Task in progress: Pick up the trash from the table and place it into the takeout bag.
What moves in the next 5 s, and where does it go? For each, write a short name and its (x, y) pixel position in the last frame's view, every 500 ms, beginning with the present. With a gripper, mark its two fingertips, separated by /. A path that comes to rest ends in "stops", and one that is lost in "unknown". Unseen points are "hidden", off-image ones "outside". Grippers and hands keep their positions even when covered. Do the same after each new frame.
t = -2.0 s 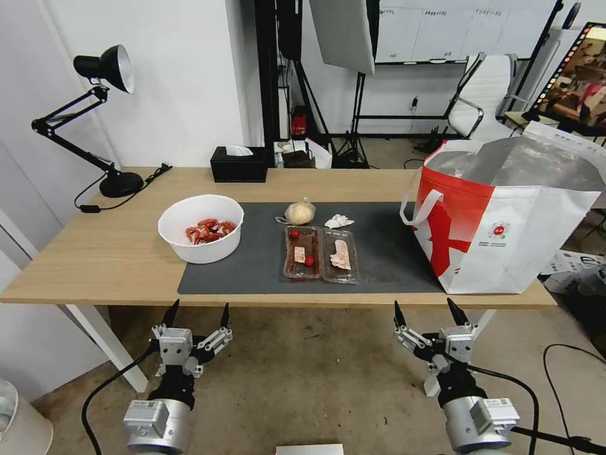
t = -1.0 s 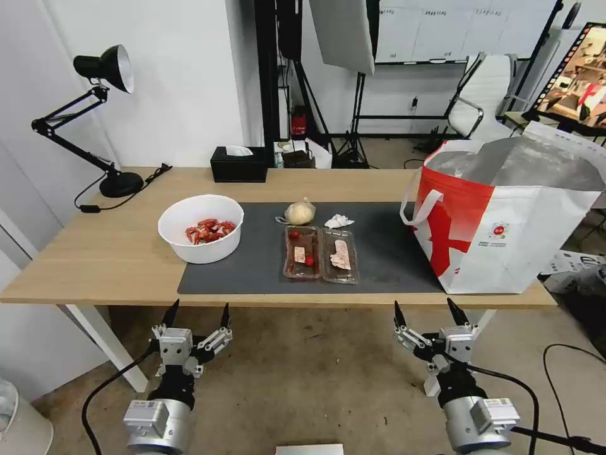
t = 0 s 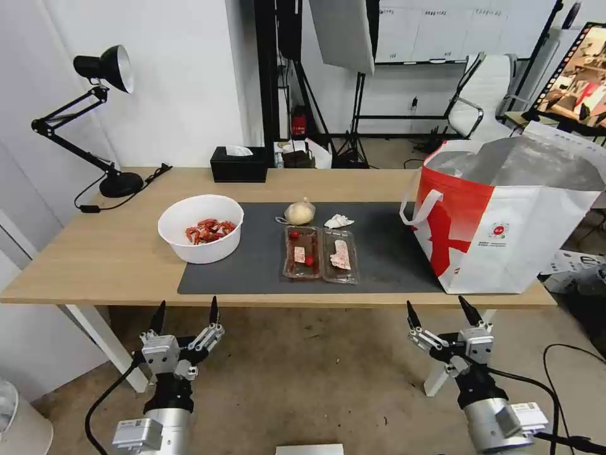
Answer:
clear plastic clamshell container: (321, 254) (321, 254) (321, 254) (321, 254) (321, 254) (322, 254) (323, 253) (324, 252) (317, 245) (306, 248) (306, 248)
robot's left gripper: (162, 305)/(215, 299) (160, 305)/(213, 299) (161, 304)/(214, 298) (160, 302)/(214, 297) (147, 310)/(201, 304) (137, 315)/(193, 308) (134, 315)/(191, 308) (133, 314)/(190, 307) (132, 315)/(189, 308) (129, 316)/(187, 309) (127, 313)/(185, 306)
robot's right gripper: (460, 299)/(410, 303) (457, 299)/(406, 304) (445, 299)/(398, 302) (365, 298)/(342, 280) (325, 292)/(308, 265) (317, 286)/(302, 257) (328, 282)/(314, 253) (336, 279)/(322, 250) (337, 248)/(319, 223) (316, 254)/(296, 229) (309, 229)/(293, 212)

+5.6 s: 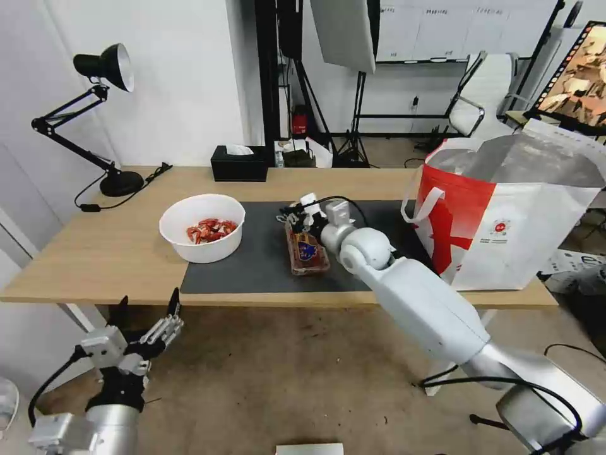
clear plastic clamshell container: (307, 247) (307, 247) (307, 247) (307, 247) (307, 247) (306, 247) (305, 247) (306, 247) (305, 247) (298, 223) (350, 158)
robot's left gripper: (126, 299)/(178, 288) (173, 274)/(212, 268) (212, 264)/(242, 257) (247, 256)/(271, 241) (276, 256)/(295, 237) (282, 253)/(301, 234) (287, 253)/(301, 238) (293, 250)/(297, 245) (293, 250)/(293, 250) (285, 223)/(285, 223) (281, 149)/(281, 149)
robot's right gripper: (286, 210)/(282, 211) (303, 221)/(303, 221) (307, 231)/(306, 231) (307, 232)/(307, 232) (305, 232)/(305, 232) (304, 232)/(304, 232) (305, 233)/(305, 233) (305, 233)/(305, 233) (305, 233)/(305, 233) (338, 192)/(323, 190) (387, 234)/(353, 234)

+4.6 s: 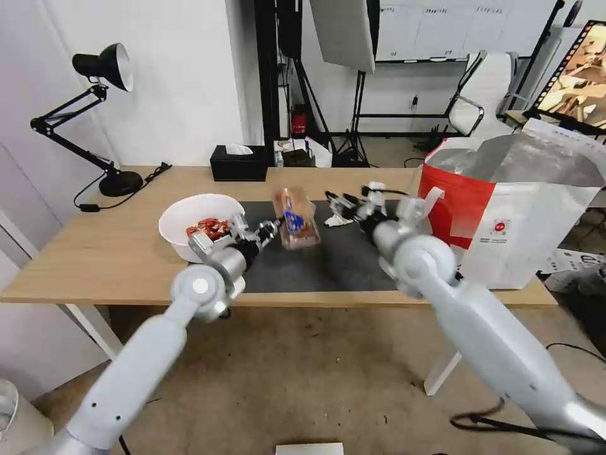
clear plastic clamshell container: (296, 217) (363, 143) (417, 84) hidden hidden hidden hidden hidden hidden hidden hidden
robot's left gripper: (281, 214)/(282, 214) (296, 132)/(296, 132) (427, 89)/(427, 89) (467, 128)/(467, 128) (470, 142)/(477, 144) (455, 115)/(494, 119) (314, 160)/(355, 169) (224, 228)/(266, 238) (205, 290)/(250, 297) (208, 297)/(253, 303) (213, 297)/(257, 303)
robot's right gripper: (350, 198)/(331, 196) (389, 239)/(354, 240) (402, 255)/(366, 257) (401, 258)/(364, 260) (401, 258)/(364, 261) (410, 259)/(373, 260) (430, 248)/(387, 252) (441, 249)/(396, 253) (445, 285)/(399, 289) (442, 293)/(396, 298) (401, 269)/(362, 282)

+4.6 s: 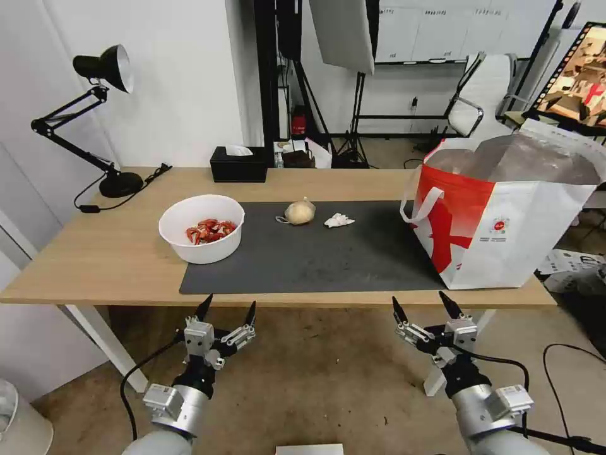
crumpled white tissue: (339, 220) (339, 220) (339, 220) (339, 220) (339, 220) hidden hidden hidden (431, 113) hidden hidden
red and white takeout bag: (501, 206) (501, 206) (501, 206) (501, 206) (501, 206) (505, 207) (513, 209) stops
robot's left gripper: (210, 297)/(255, 303) (213, 297)/(257, 303) (207, 295)/(250, 300) (201, 300)/(243, 304) (197, 303)/(240, 306) (196, 303)/(239, 305) (196, 301)/(238, 304) (195, 301)/(238, 303) (200, 295)/(244, 298) (202, 292)/(247, 296) (203, 291)/(247, 295)
robot's right gripper: (441, 293)/(395, 299) (393, 264)/(356, 277) (369, 234)/(335, 244) (356, 210)/(323, 215) (352, 216)/(322, 220) (344, 221)/(325, 223) (339, 222)/(338, 222) (339, 178)/(339, 178) (473, 108)/(472, 108) (507, 144)/(496, 144) (518, 148)/(479, 145)

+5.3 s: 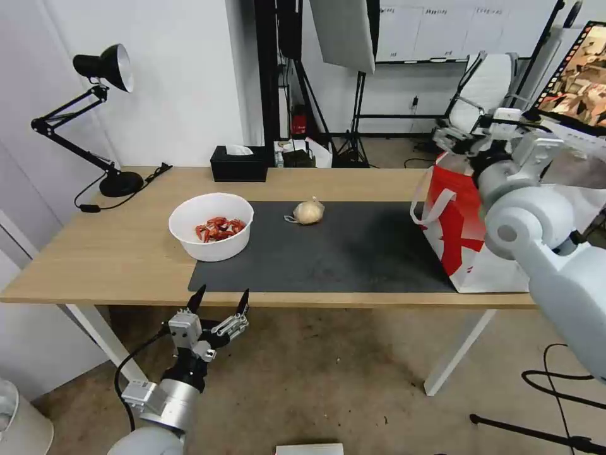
round beige pouch with string: (308, 212) (308, 212) (308, 212) (308, 212) (308, 212) (308, 212) (308, 212) (307, 212) (306, 211) (314, 204) (386, 159)
robot's left gripper: (203, 287)/(247, 291) (202, 287)/(247, 289) (201, 292)/(247, 295) (203, 294)/(248, 297) (206, 292)/(251, 295) (201, 297)/(246, 299) (199, 300)/(243, 301) (198, 299)/(242, 301) (196, 300)/(241, 301) (196, 298)/(241, 300) (194, 294)/(241, 296)
robot's right gripper: (481, 120)/(433, 116) (420, 176)/(380, 184) (431, 271)/(388, 276) (423, 286)/(381, 291) (379, 234)/(343, 241) (339, 197)/(305, 201) (324, 196)/(293, 201) (322, 204)/(291, 209) (316, 211)/(296, 214) (314, 206)/(310, 207) (360, 151)/(357, 151)

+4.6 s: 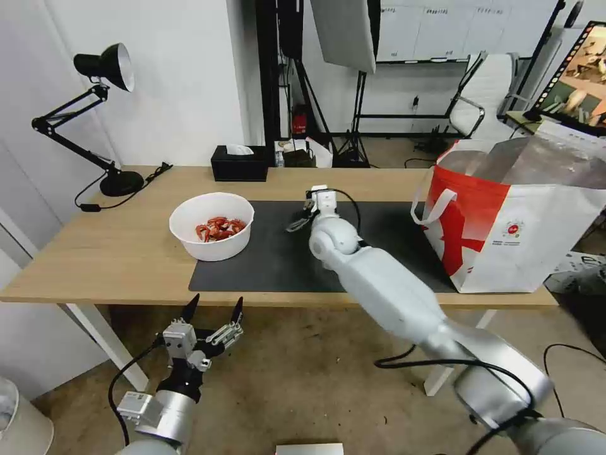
round beige pouch with string: (315, 203) (404, 148) (480, 109) (505, 133) (507, 143) (508, 152) hidden hidden hidden hidden hidden
robot's left gripper: (196, 297)/(241, 299) (194, 292)/(241, 294) (200, 289)/(247, 292) (203, 288)/(250, 291) (203, 288)/(250, 292) (204, 288)/(251, 292) (204, 287)/(251, 291) (190, 284)/(239, 285) (183, 288)/(232, 289) (185, 292)/(234, 293) (188, 293)/(237, 295)
robot's right gripper: (317, 200)/(314, 200) (384, 136)/(381, 136) (499, 107)/(495, 107) (509, 127)/(506, 127) (512, 139)/(506, 139) (529, 144)/(492, 142) (531, 143)/(474, 140) (435, 148)/(390, 153) (410, 241)/(369, 252) (409, 280)/(368, 289) (412, 279)/(371, 287)

